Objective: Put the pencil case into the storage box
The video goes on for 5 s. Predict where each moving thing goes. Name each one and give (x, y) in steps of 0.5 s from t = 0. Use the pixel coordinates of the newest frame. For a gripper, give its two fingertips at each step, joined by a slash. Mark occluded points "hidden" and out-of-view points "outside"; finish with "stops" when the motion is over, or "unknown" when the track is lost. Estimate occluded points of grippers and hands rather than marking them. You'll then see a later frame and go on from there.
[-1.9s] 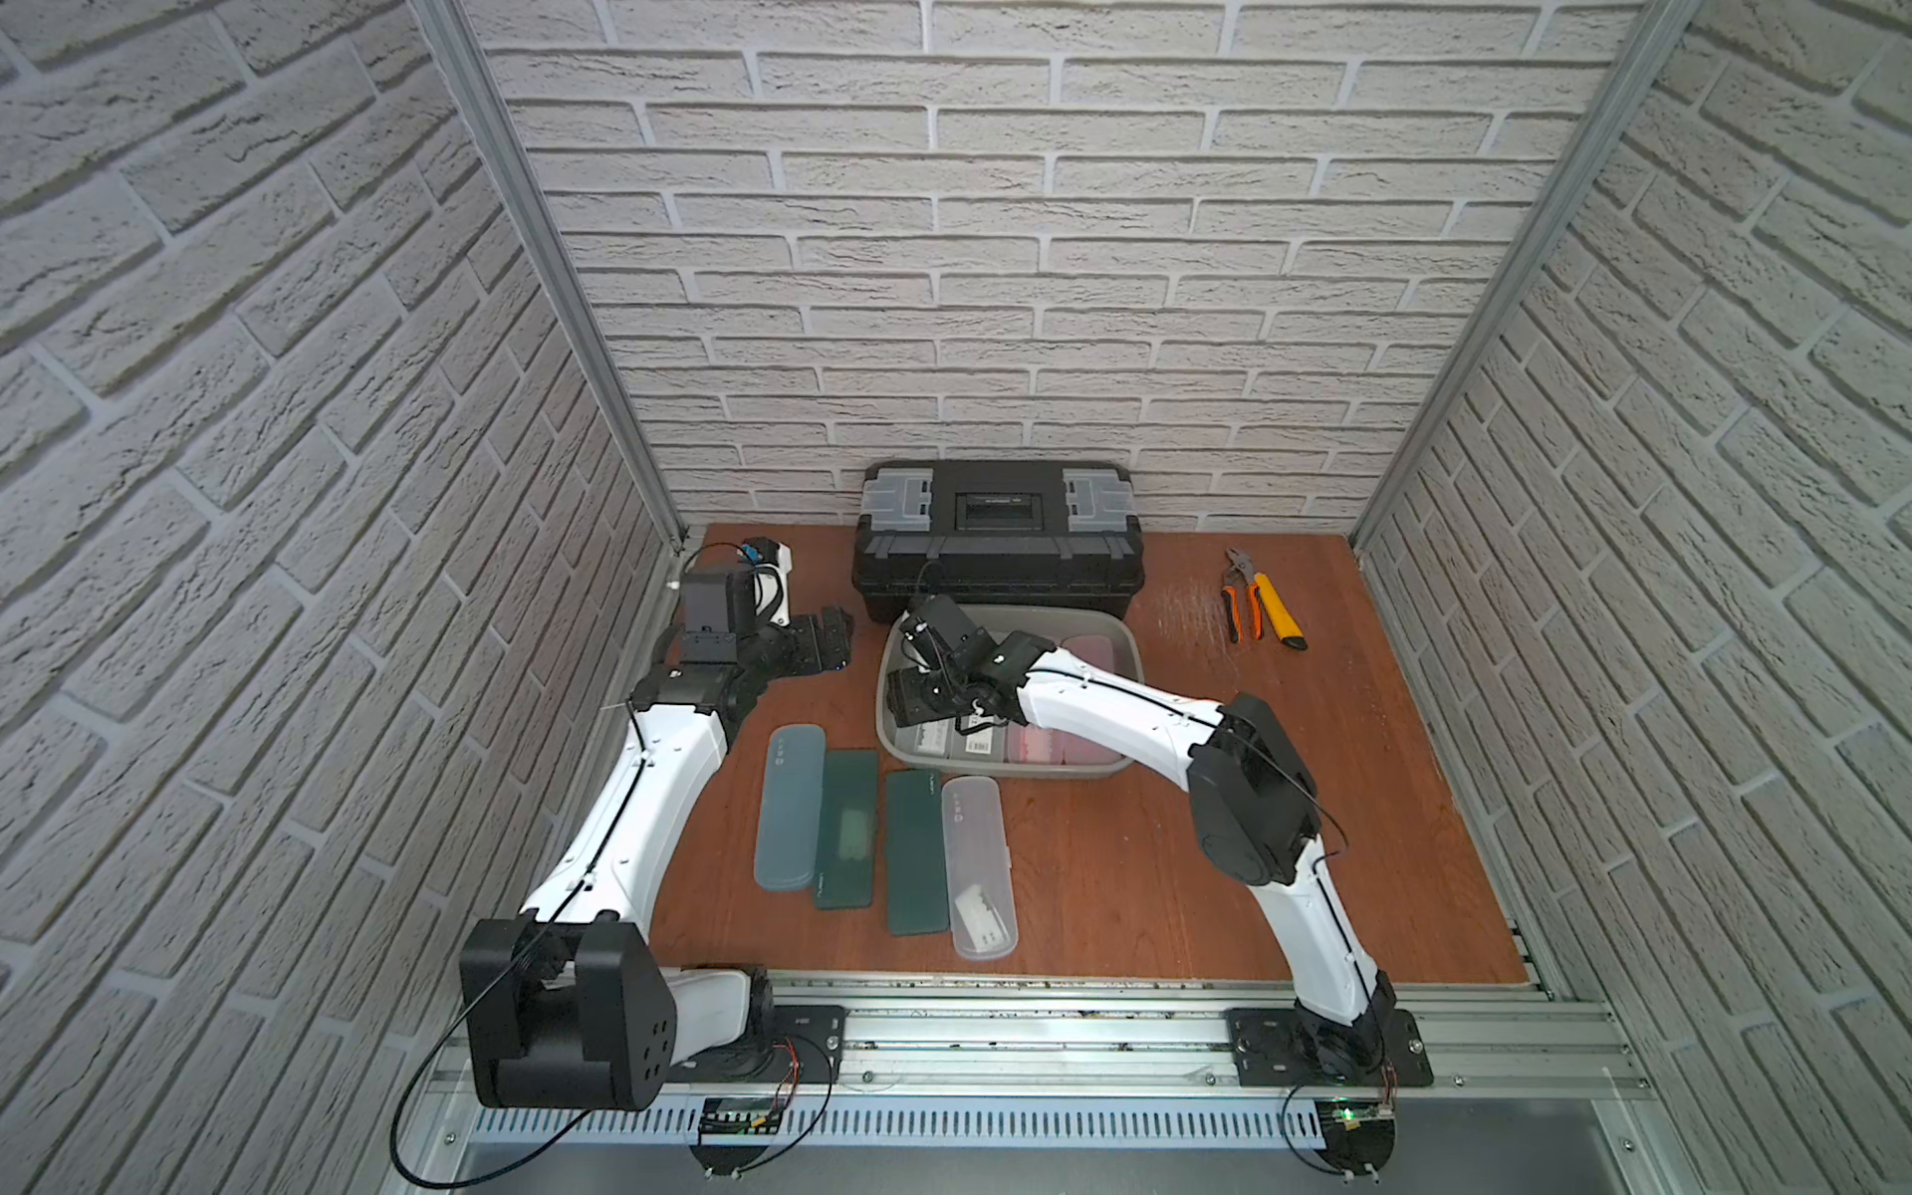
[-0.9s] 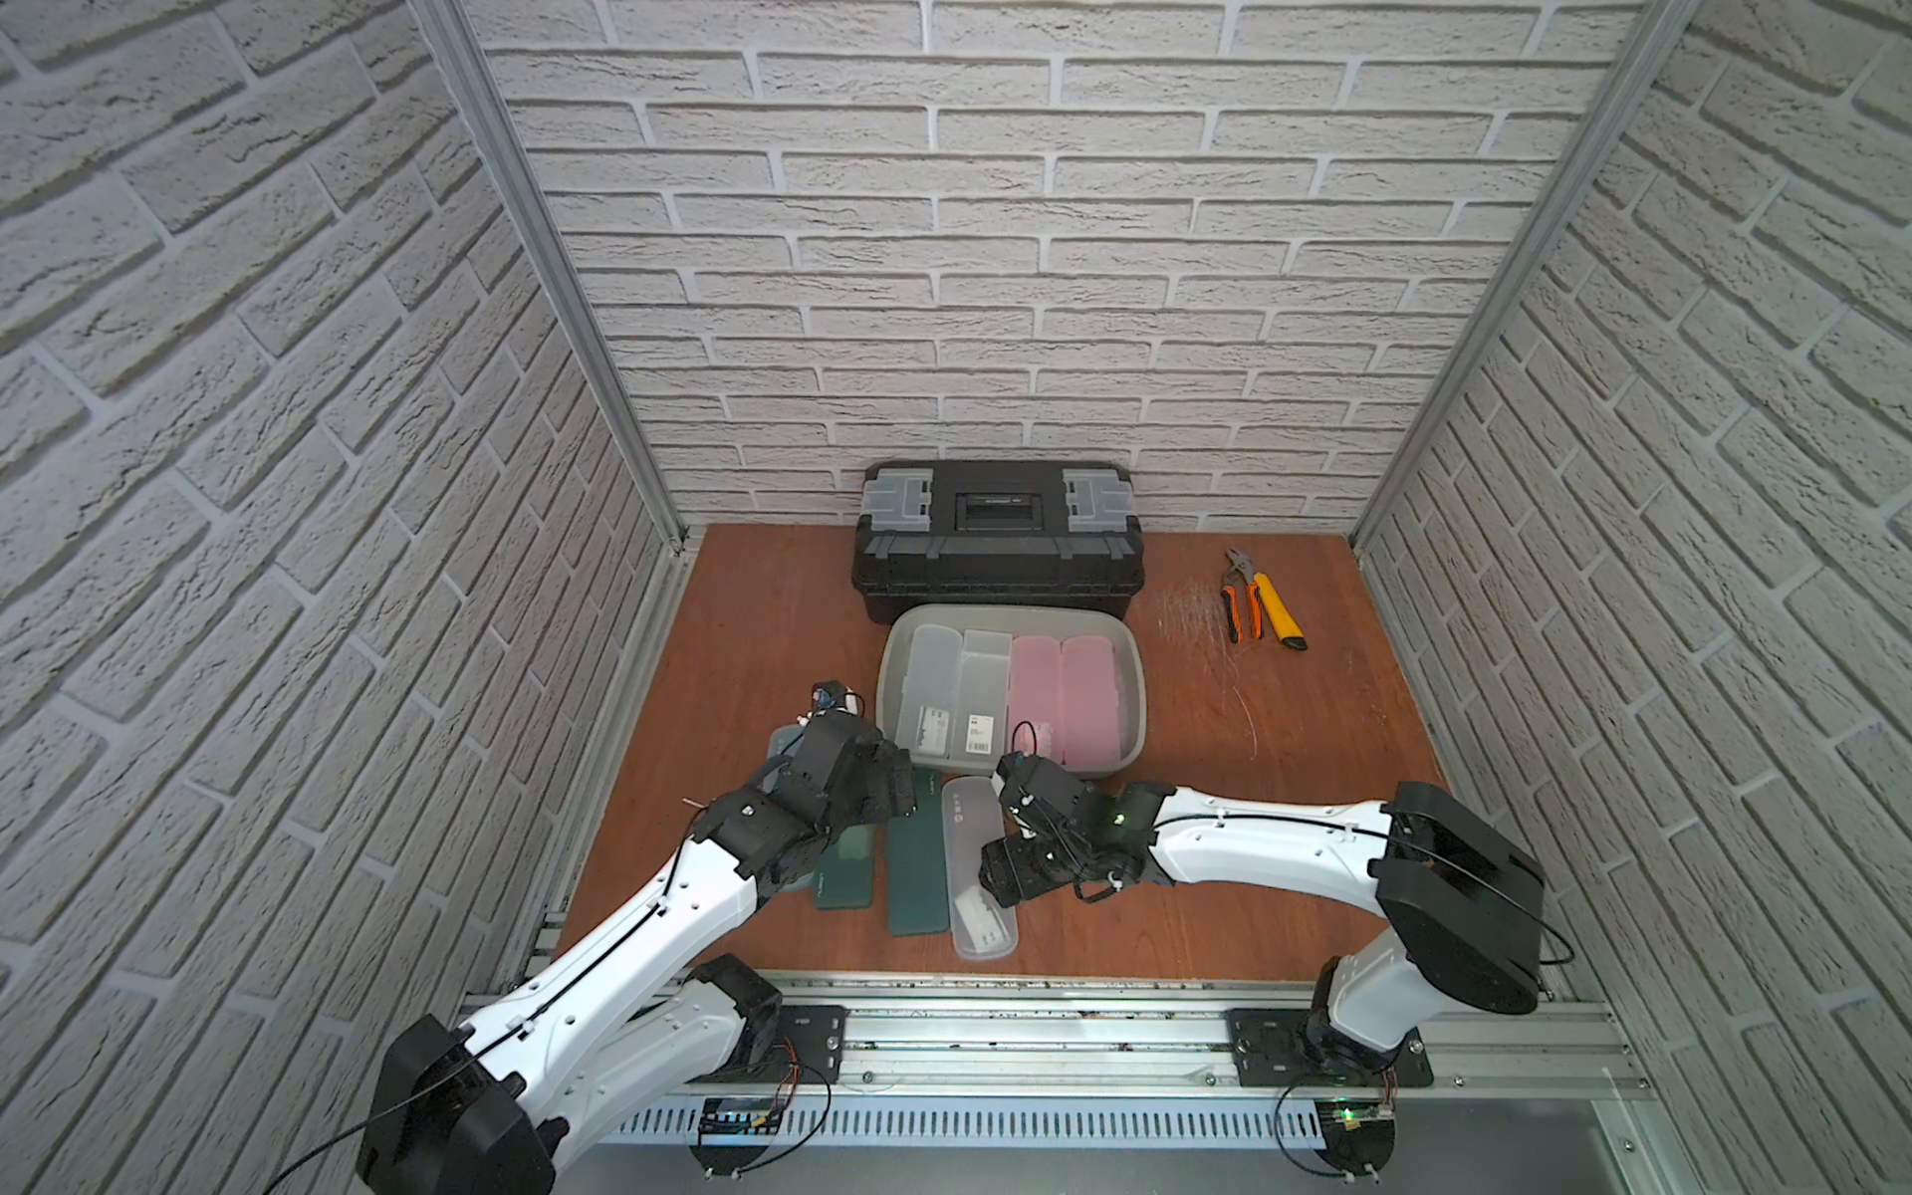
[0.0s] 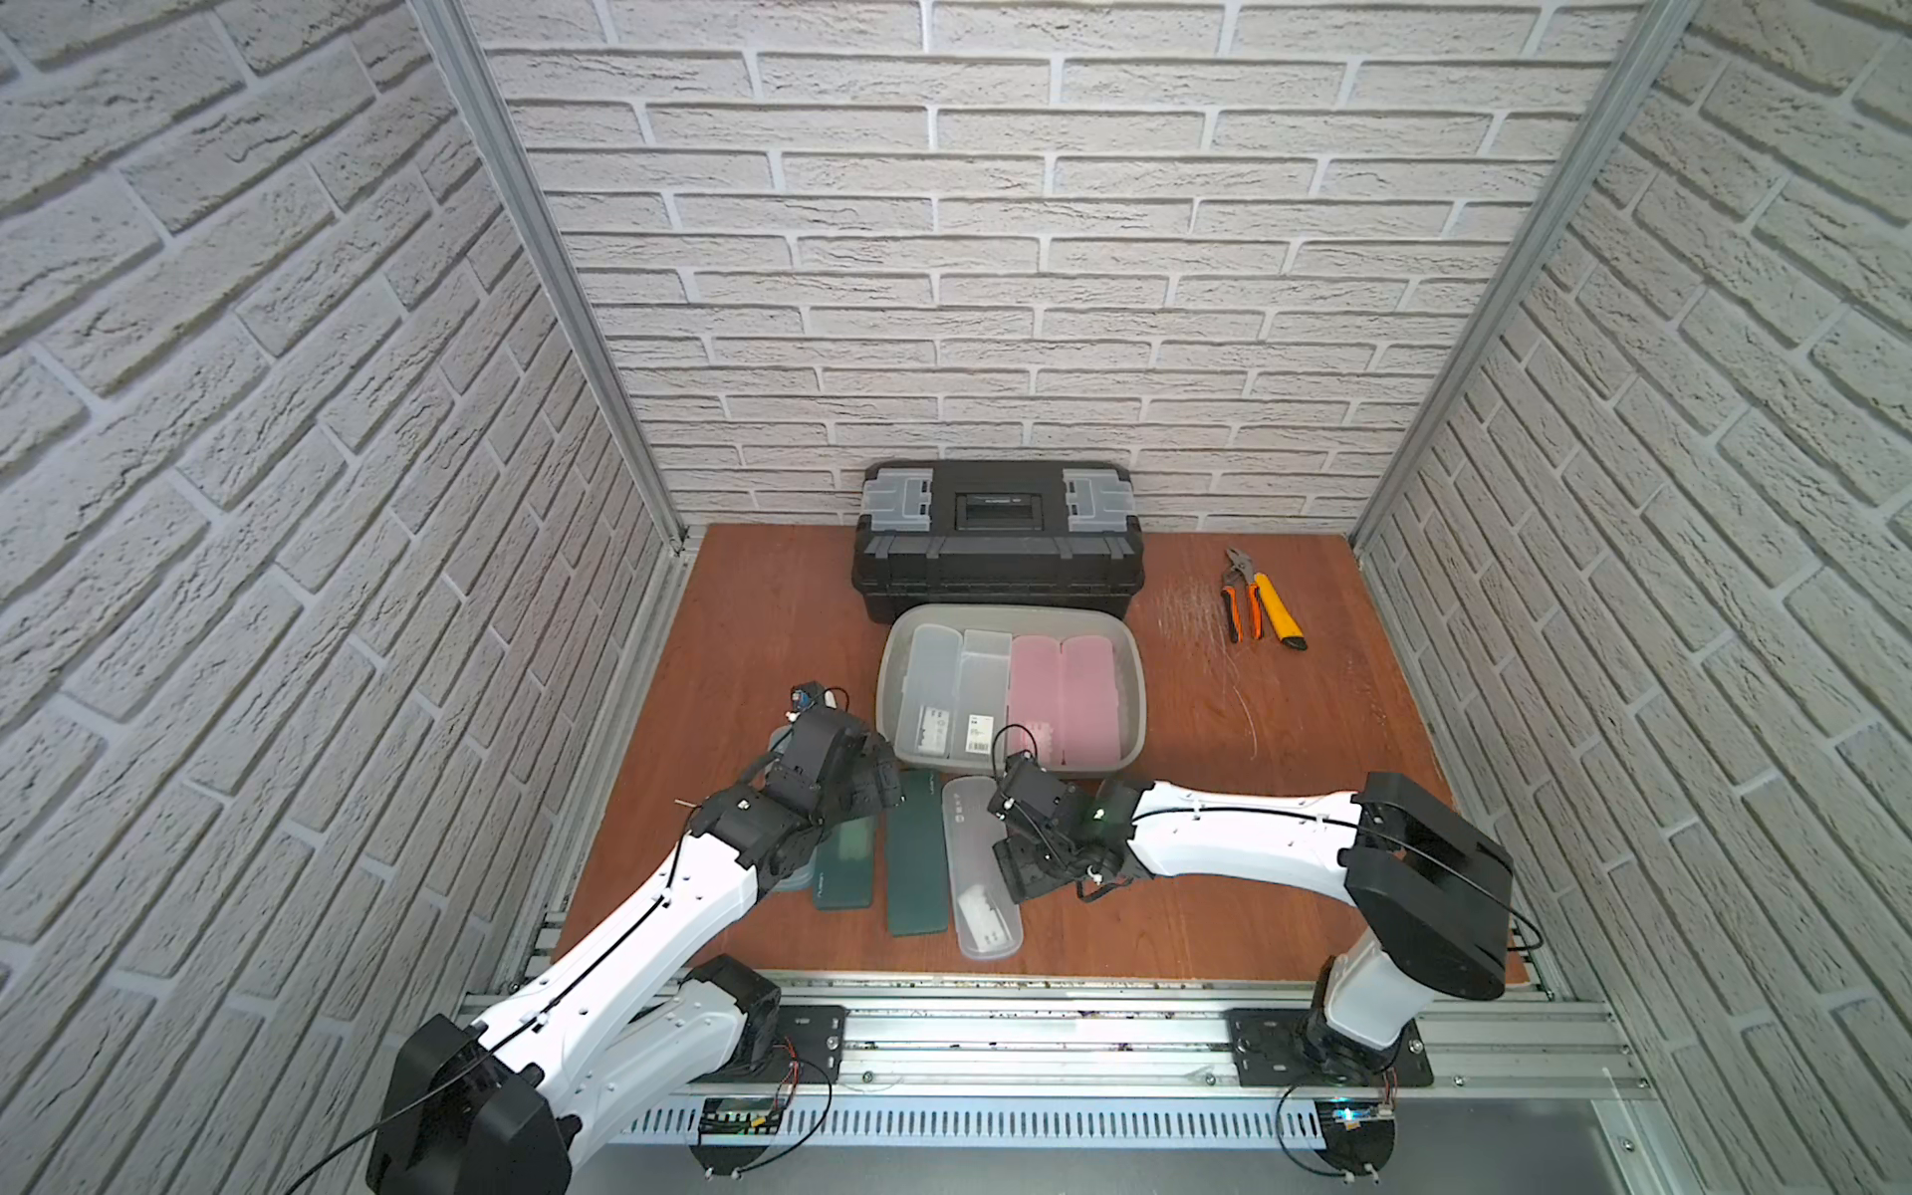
translucent white pencil case: (983, 866) (983, 866) (983, 866) (994, 866) (1010, 866) (1015, 864) (1037, 871) (1035, 851) (1054, 795) (1079, 731) (1093, 693)
robot's left gripper: (817, 782)/(891, 763) (813, 775)/(888, 756) (808, 779)/(883, 760) (808, 781)/(883, 762) (811, 782)/(886, 763) (811, 783)/(885, 763) (825, 758)/(903, 743) (817, 721)/(899, 713) (884, 636)/(953, 643) (921, 682)/(979, 706) (919, 668)/(978, 696)
robot's right gripper: (1006, 875)/(1055, 855) (985, 898)/(1037, 874) (956, 914)/(1010, 888) (984, 908)/(1039, 882) (994, 904)/(1057, 872) (1002, 925)/(1062, 893) (1037, 934)/(1084, 903) (1053, 929)/(1097, 889) (1017, 776)/(1068, 756) (1054, 728)/(1105, 721) (1065, 724)/(1117, 722)

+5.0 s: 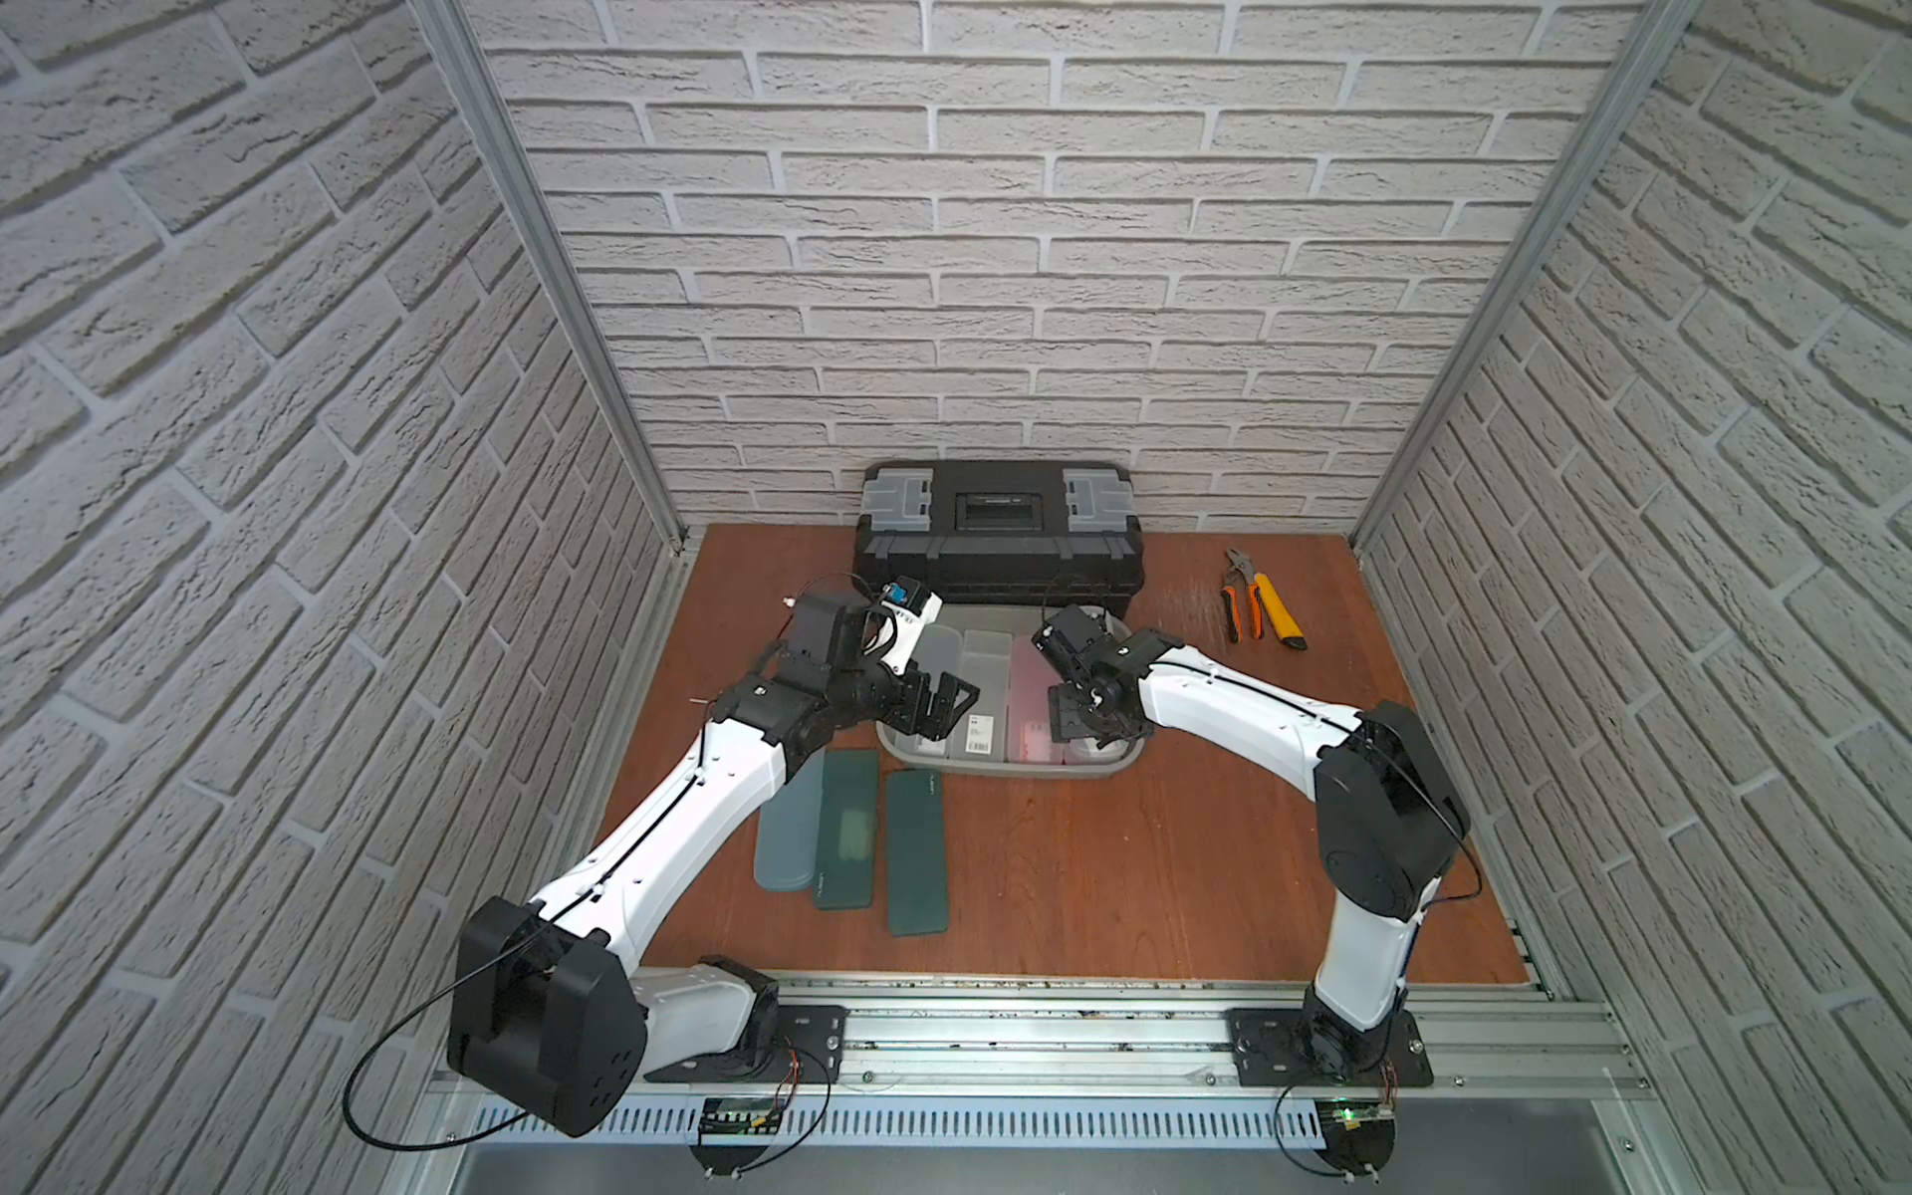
dark green pencil case: (914, 851) (914, 851) (914, 851) (914, 851) (914, 851) (921, 853) (933, 857) (953, 859) stops
robot's left gripper: (919, 668)/(978, 696) (917, 666)/(977, 695) (895, 662)/(960, 687) (849, 756)/(922, 753) (853, 818)/(929, 814) (855, 843)/(931, 837) (890, 855)/(965, 856) (929, 829)/(1006, 829) (825, 813)/(903, 796) (808, 822)/(887, 803) (765, 801)/(846, 774)
robot's right gripper: (1065, 724)/(1117, 722) (1056, 728)/(1116, 726) (1064, 689)/(1129, 685) (1046, 705)/(1108, 689) (1057, 692)/(1117, 676) (1055, 689)/(1116, 674) (1087, 712)/(1151, 699) (1090, 742)/(1153, 733) (1004, 862)/(1059, 856) (954, 850)/(1005, 843) (937, 893)/(1007, 872)

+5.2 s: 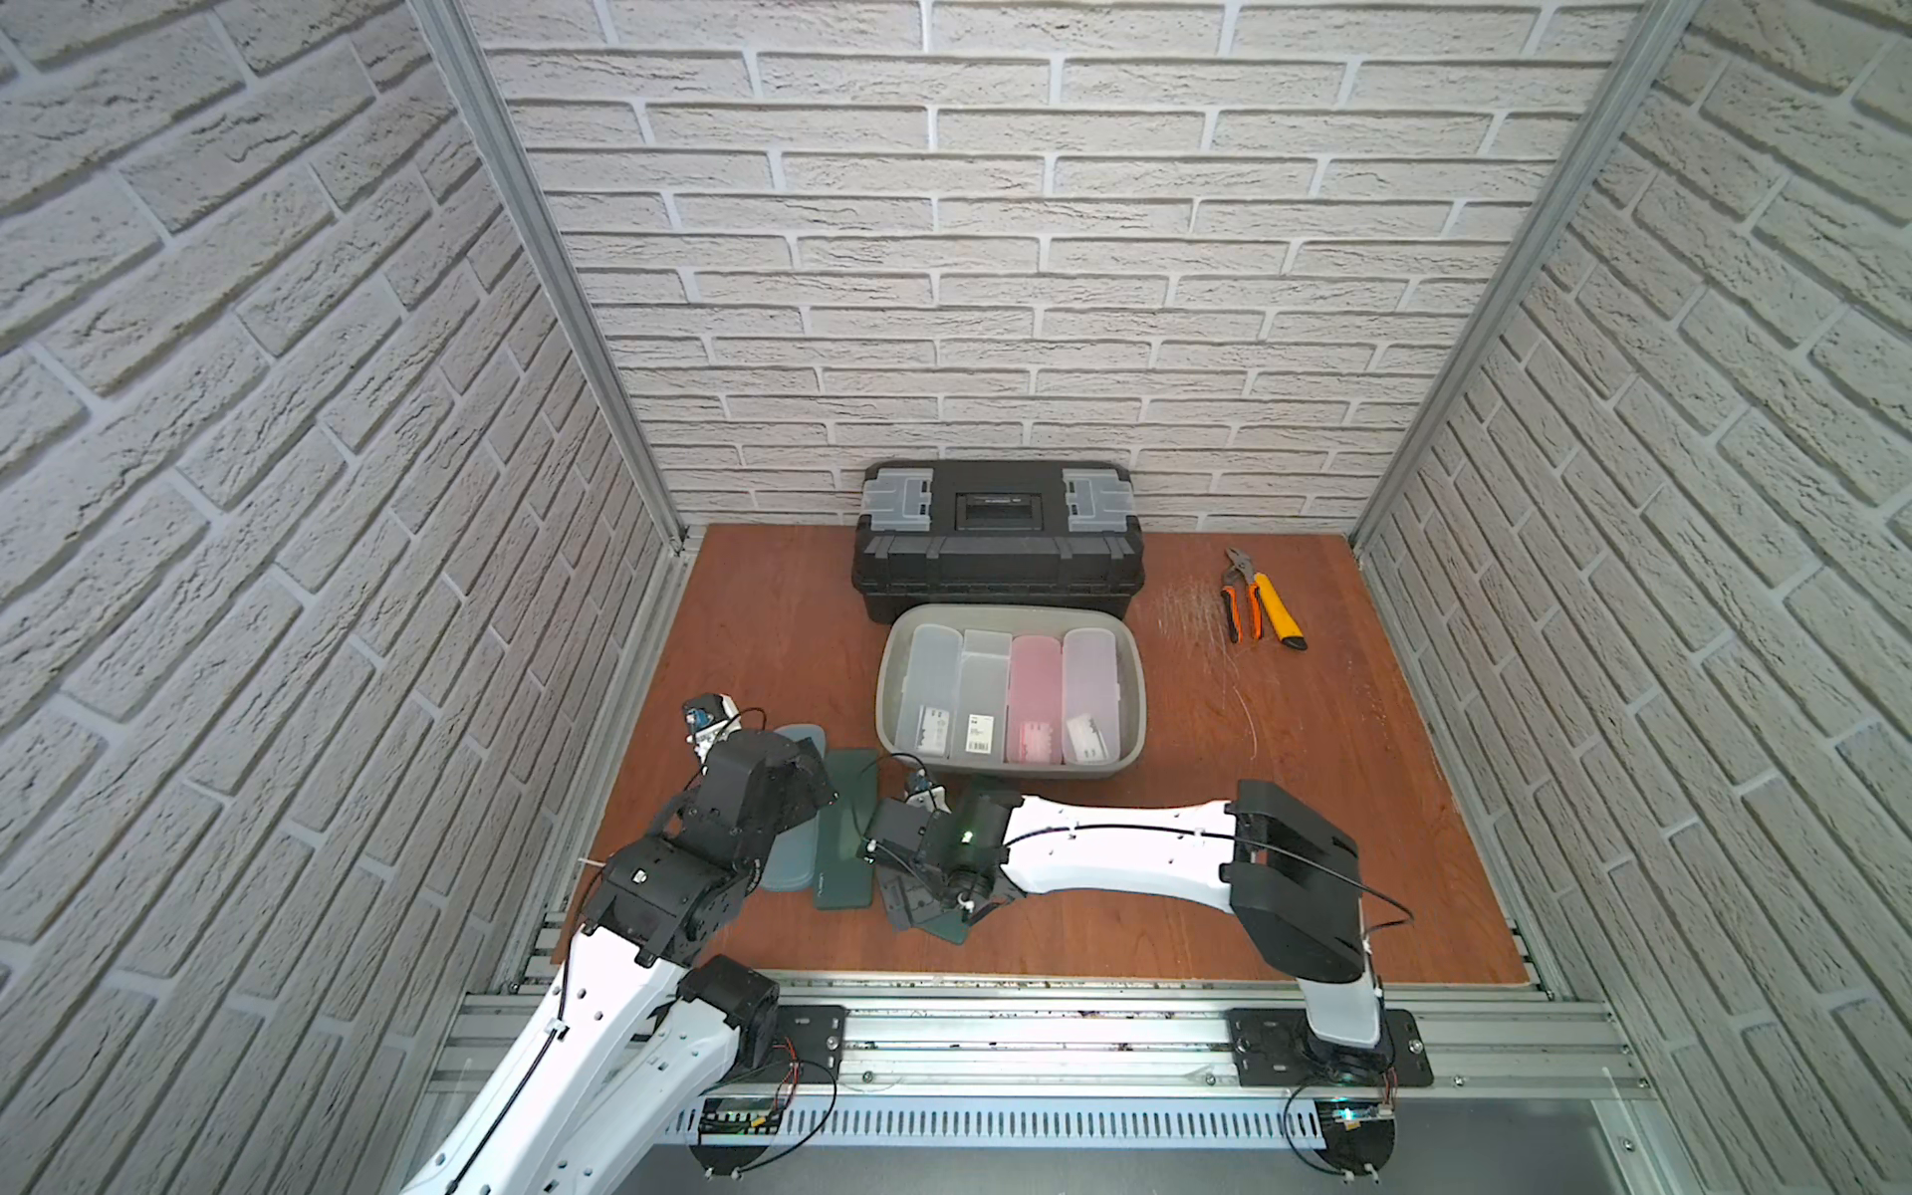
dark green pencil case: (968, 863) (985, 862) (1016, 865) (1027, 868) (1040, 877) (1056, 895) (1044, 857) (1057, 699) (1045, 697) stops
robot's left gripper: (734, 788)/(814, 752) (757, 783)/(835, 752) (770, 776)/(846, 747) (777, 774)/(853, 745) (790, 774)/(865, 747) (818, 754)/(894, 734) (838, 681)/(912, 673) (894, 663)/(960, 673) (876, 713)/(942, 709) (857, 738)/(923, 726) (822, 759)/(891, 739)
robot's right gripper: (899, 902)/(970, 877) (931, 910)/(1001, 881) (1003, 926)/(1075, 903) (998, 927)/(1068, 912) (1018, 927)/(1069, 916) (1059, 962)/(1107, 937) (1049, 938)/(1096, 906) (1041, 758)/(1092, 753) (1016, 728)/(1064, 728) (1003, 728)/(1063, 731) (991, 675)/(1051, 671)

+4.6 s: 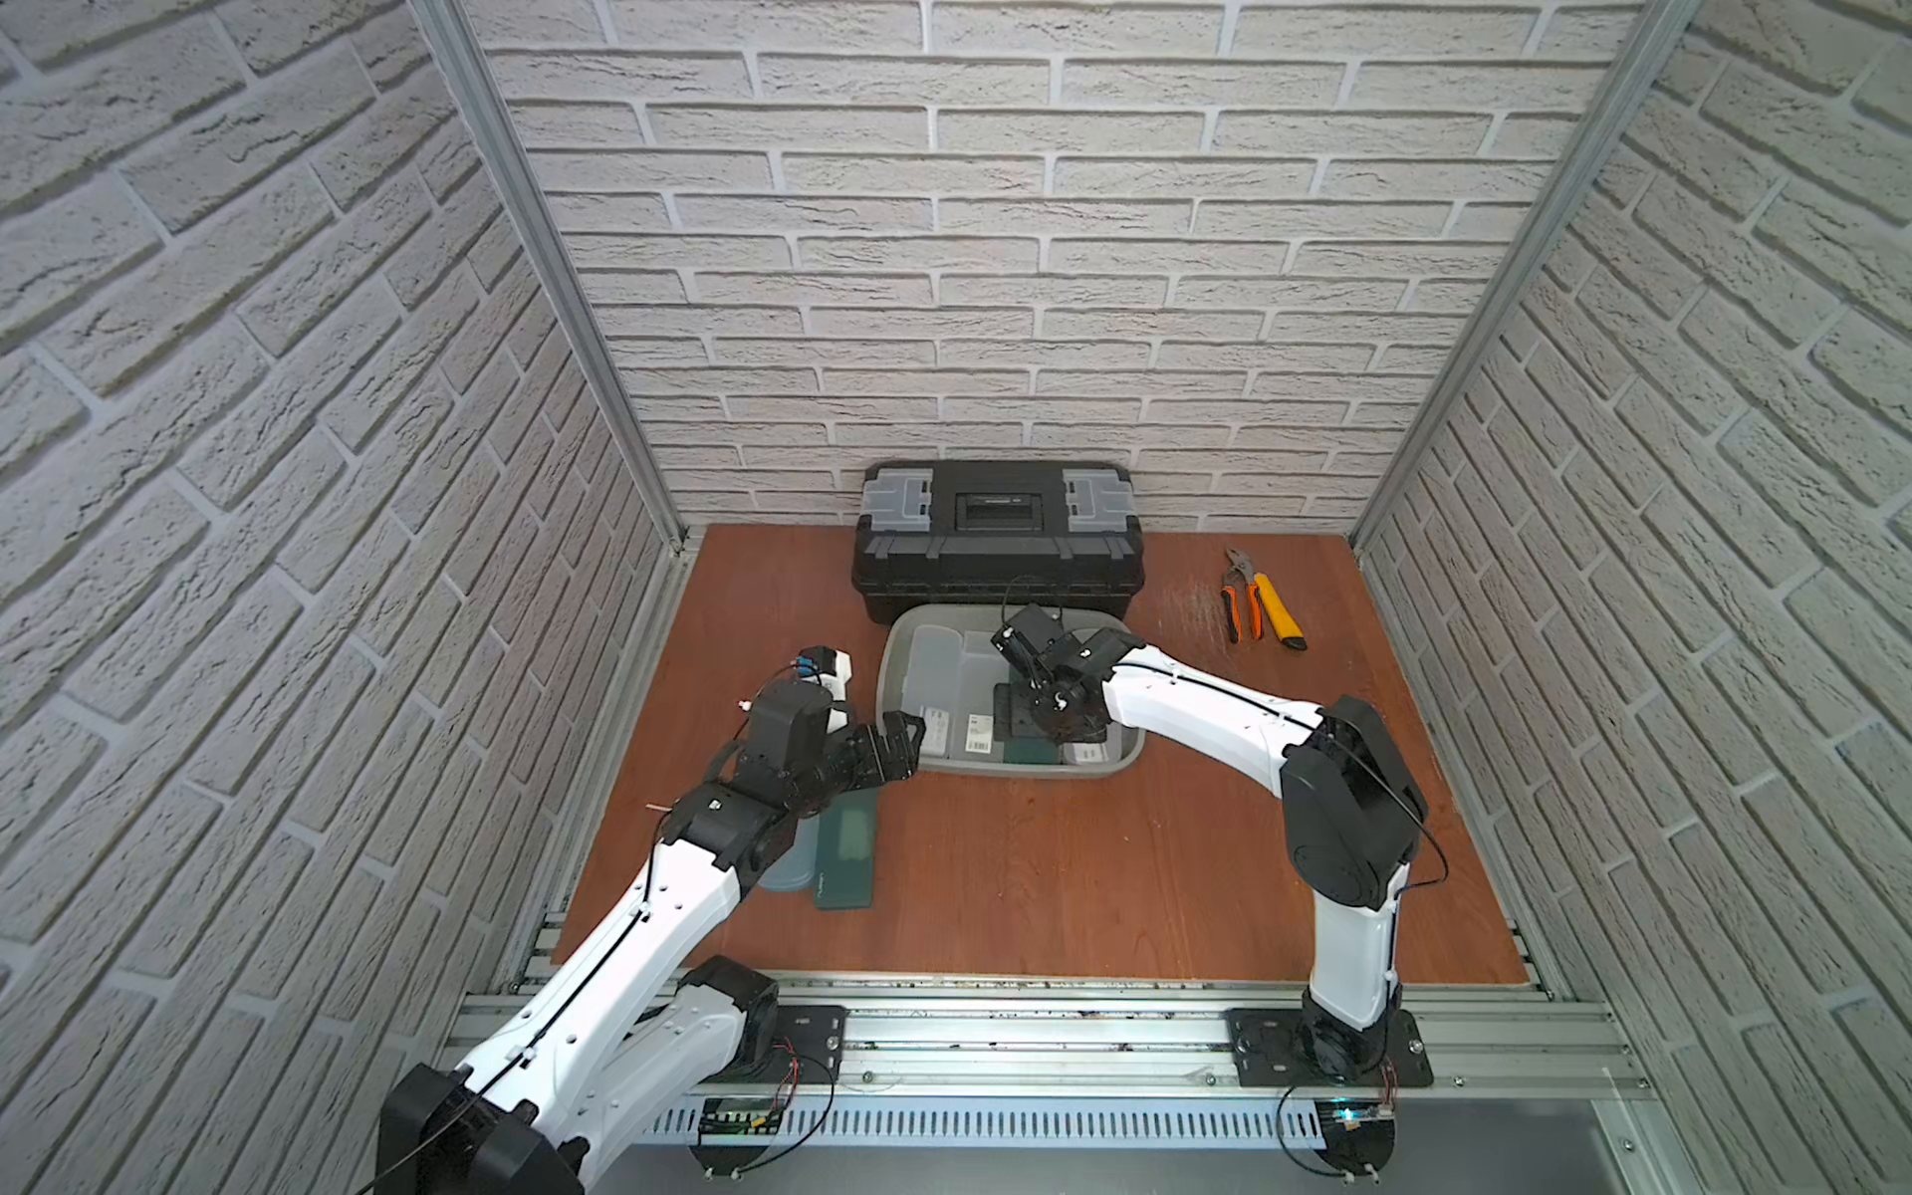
dark green pencil case: (845, 828) (845, 828) (845, 828) (845, 828) (857, 826) (872, 825) (875, 825) (875, 825) (877, 828) (880, 821) (887, 773)
robot's left gripper: (855, 737)/(921, 725) (818, 772)/(887, 750) (809, 821)/(880, 796) (808, 847)/(882, 824) (835, 862)/(910, 846) (828, 813)/(905, 794) (722, 770)/(794, 730) (714, 773)/(782, 727) (713, 763)/(781, 717) (711, 752)/(781, 706) (734, 693)/(813, 660)
robot's right gripper: (1002, 725)/(1063, 728) (983, 673)/(1042, 667) (1003, 707)/(1061, 693) (1006, 678)/(1065, 669) (1055, 743)/(1111, 734) (1023, 757)/(1078, 748) (902, 854)/(963, 829) (849, 890)/(912, 853) (871, 893)/(917, 865) (907, 903)/(952, 871) (895, 852)/(942, 820)

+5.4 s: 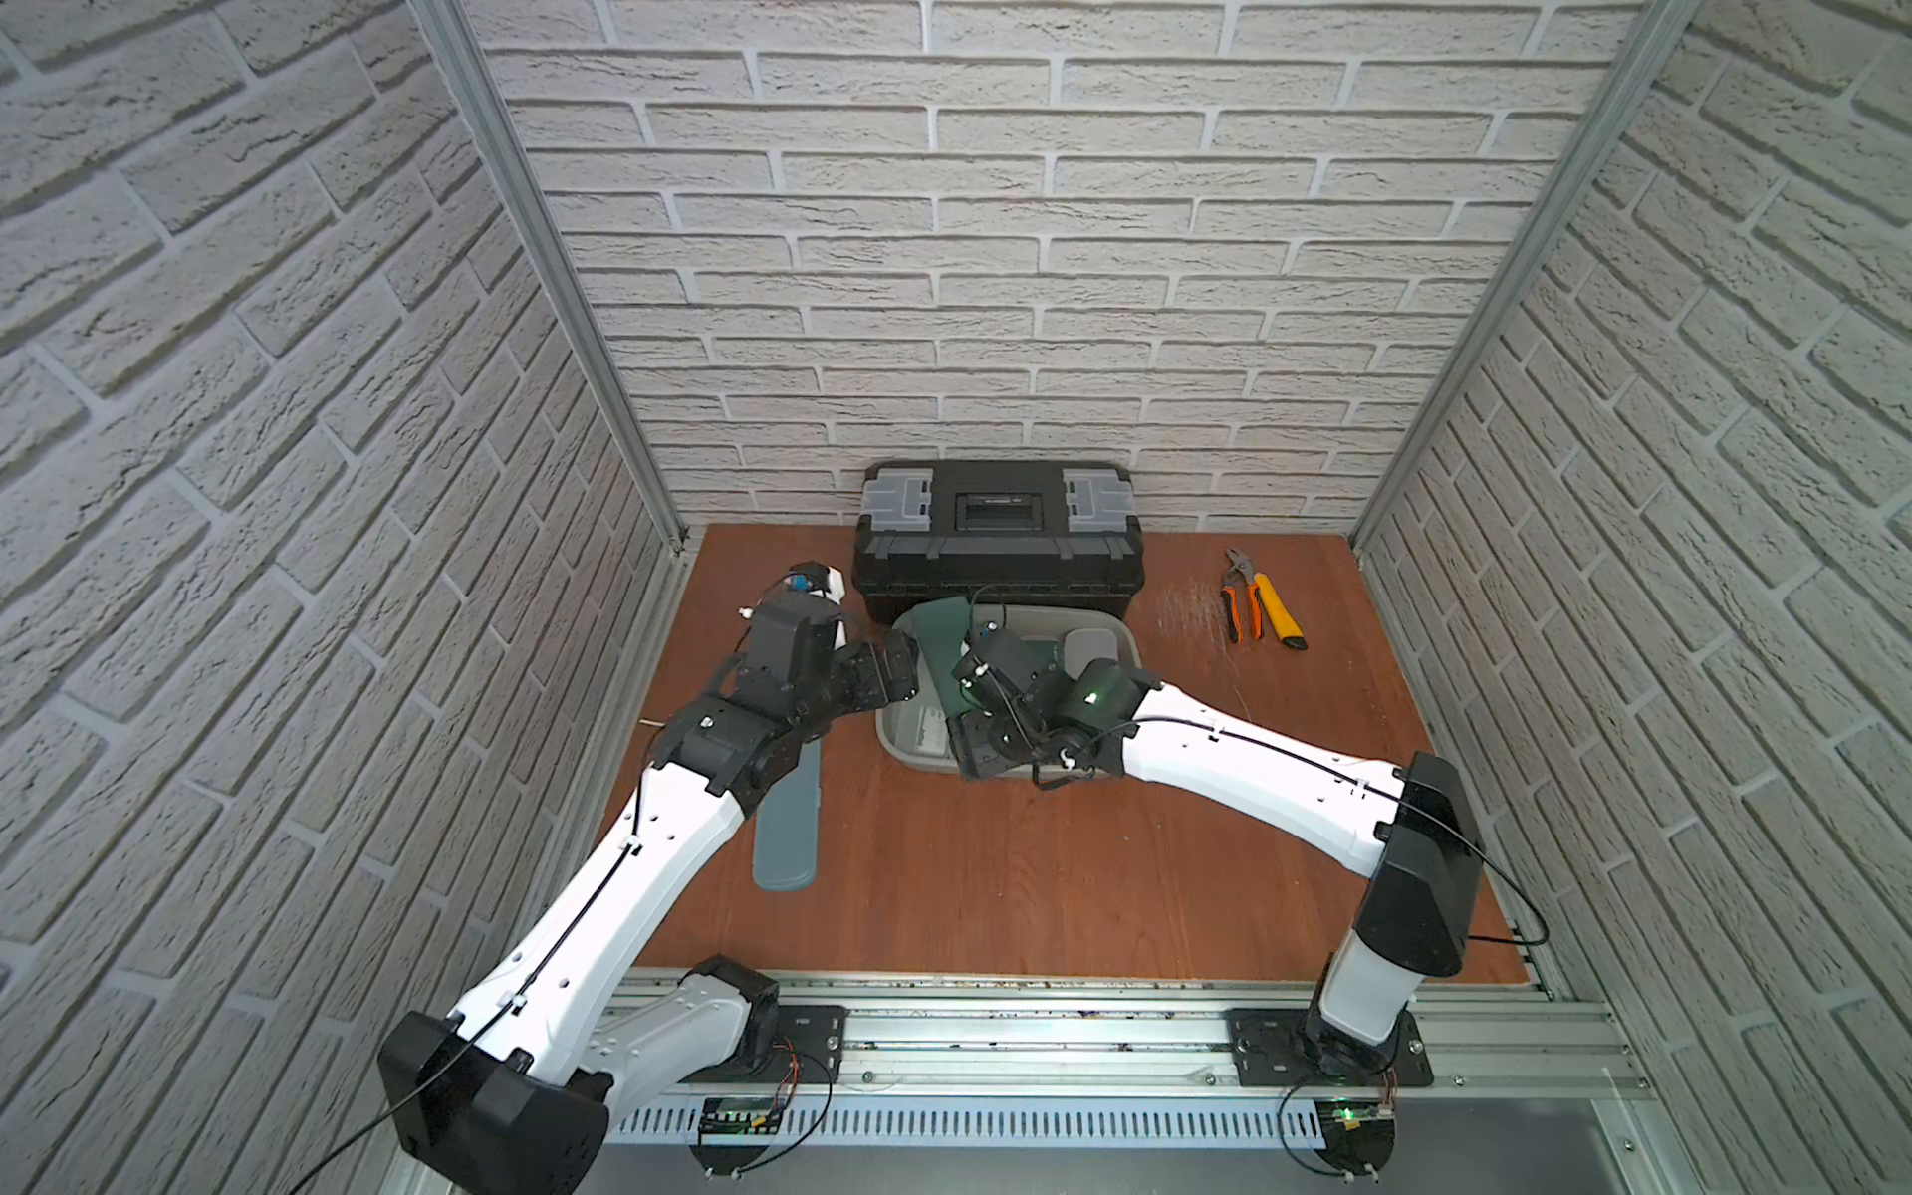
dark green pencil case: (959, 681) (998, 684) (988, 694) stops
robot's left gripper: (838, 661)/(913, 646) (863, 696)/(935, 682) (839, 711)/(913, 693) (755, 770)/(826, 732) (748, 804)/(817, 764) (748, 817)/(817, 778) (744, 823)/(814, 783) (755, 832)/(824, 793) (767, 834)/(839, 801) (734, 832)/(808, 796) (752, 848)/(823, 814)
robot's right gripper: (953, 746)/(1003, 730) (980, 744)/(1028, 740) (957, 738)/(1013, 738) (965, 713)/(1013, 710) (975, 712)/(999, 710) (971, 698)/(1018, 688) (943, 708)/(997, 692) (952, 714)/(1007, 696) (961, 709)/(1018, 690) (994, 735)/(1053, 715) (1002, 757)/(1060, 737)

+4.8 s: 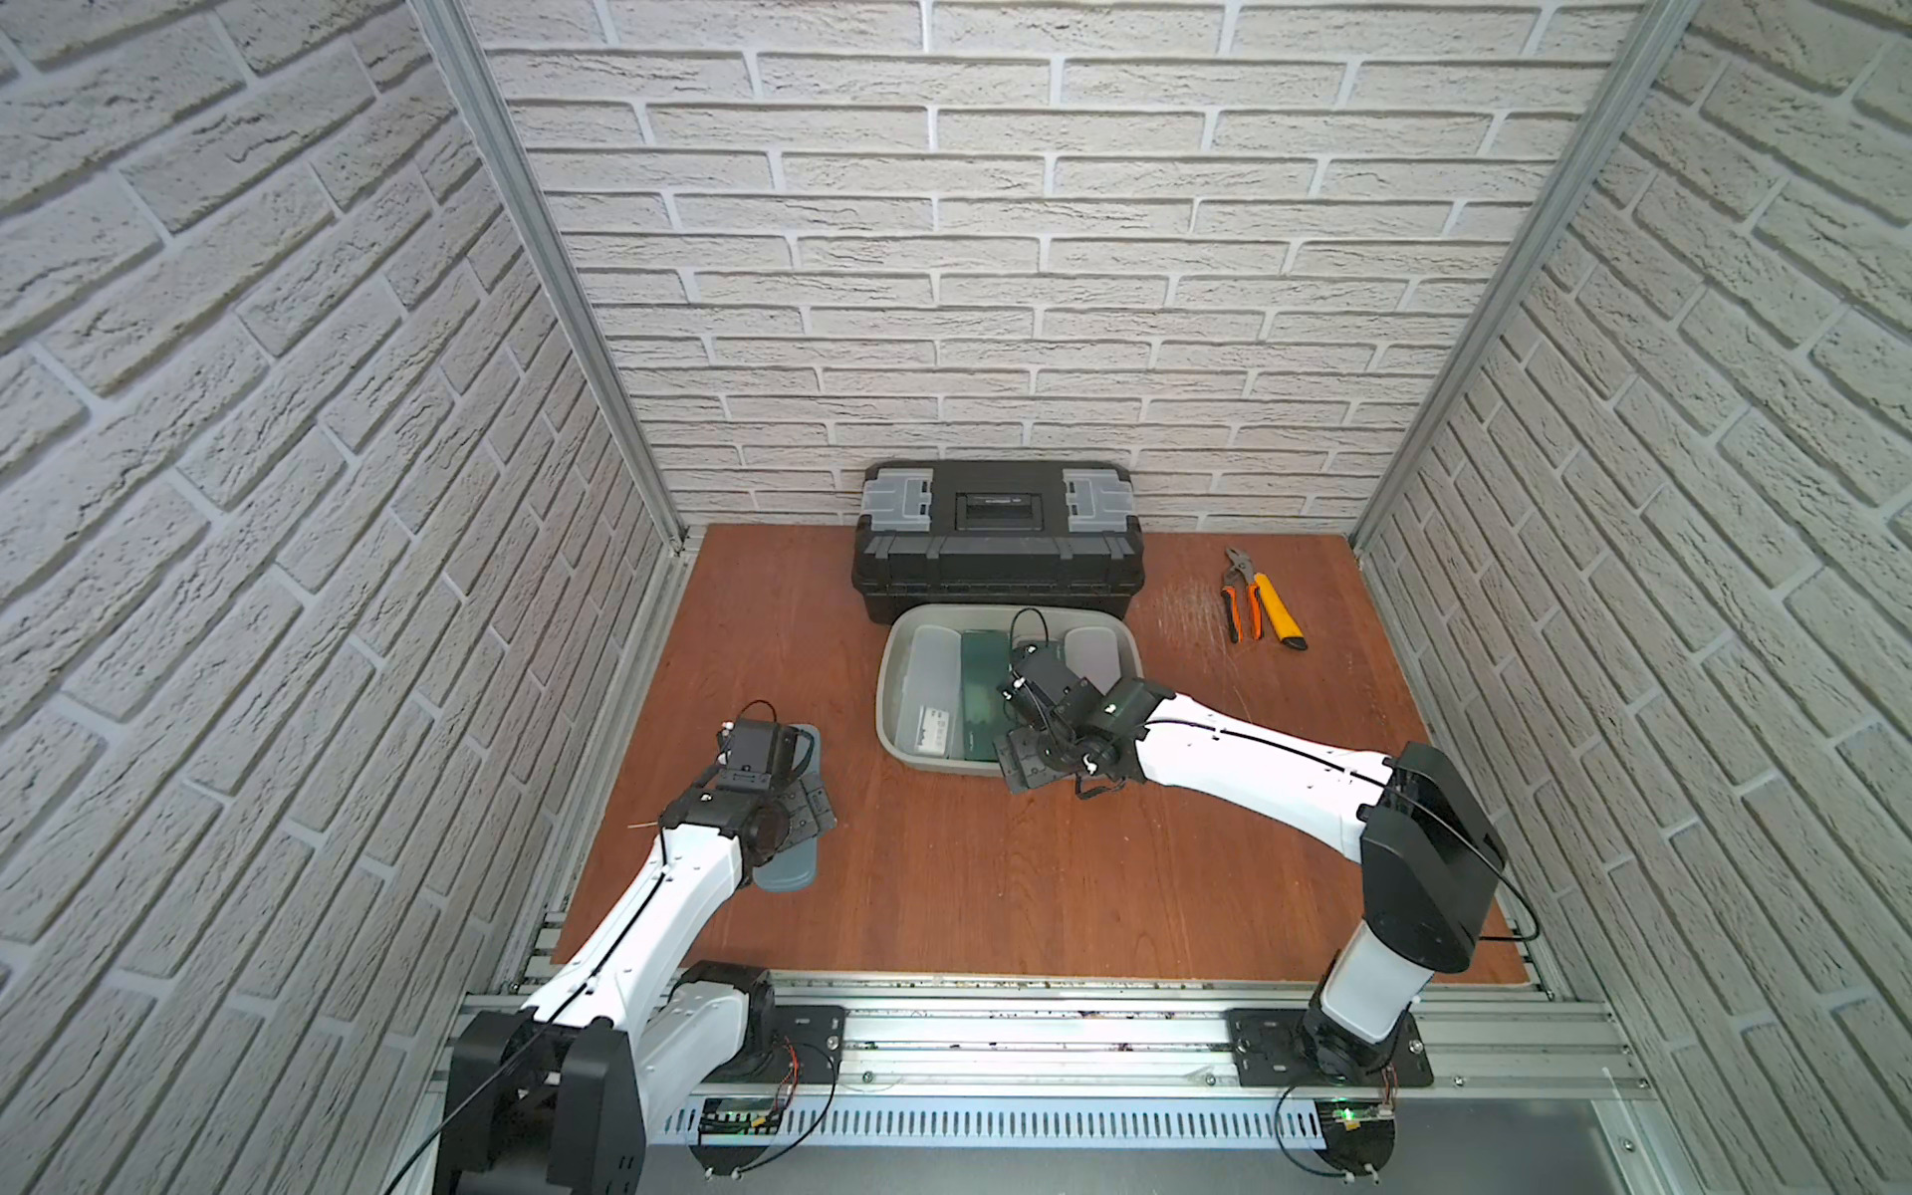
light blue pencil case: (789, 807) (795, 807) (810, 804) (822, 773) (856, 695) (906, 689) (925, 685) stops
robot's left gripper: (741, 843)/(813, 808) (762, 856)/(833, 824) (782, 844)/(840, 825) (777, 813)/(838, 793) (833, 718)/(896, 716) (884, 705)/(941, 711) (899, 696)/(958, 701) (900, 687)/(970, 692) (918, 688)/(987, 688) (952, 711)/(1020, 709) (898, 643)/(974, 652)
robot's right gripper: (1004, 762)/(1062, 742) (1006, 759)/(1064, 739) (1018, 760)/(1075, 741) (1022, 754)/(1079, 735) (1043, 723)/(1101, 712) (1075, 708)/(1134, 702) (1074, 712)/(1132, 705) (1075, 714)/(1134, 707) (1083, 709)/(1139, 702) (1089, 706)/(1145, 700) (1139, 690)/(1215, 687)

